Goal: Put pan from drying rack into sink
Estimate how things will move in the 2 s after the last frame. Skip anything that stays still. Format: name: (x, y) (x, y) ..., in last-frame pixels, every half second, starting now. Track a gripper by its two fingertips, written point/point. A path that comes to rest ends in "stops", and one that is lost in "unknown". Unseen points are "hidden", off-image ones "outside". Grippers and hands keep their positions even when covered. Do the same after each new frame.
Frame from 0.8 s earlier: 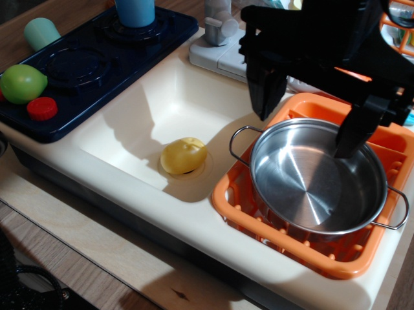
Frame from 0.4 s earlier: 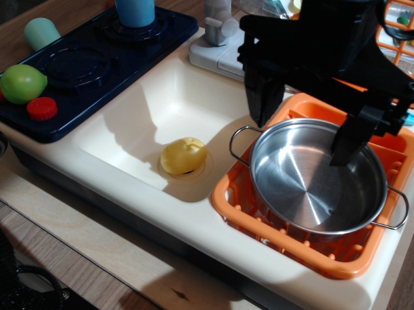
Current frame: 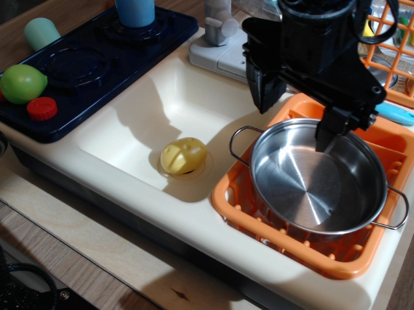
steel pan with two handles: (318, 178) (319, 178) (323, 174) (307, 142) (246, 103)
black robot gripper: (263, 113)/(321, 151) (258, 123)/(304, 156) (261, 139)/(283, 154) (245, 115)/(256, 122) (189, 77)/(199, 83)

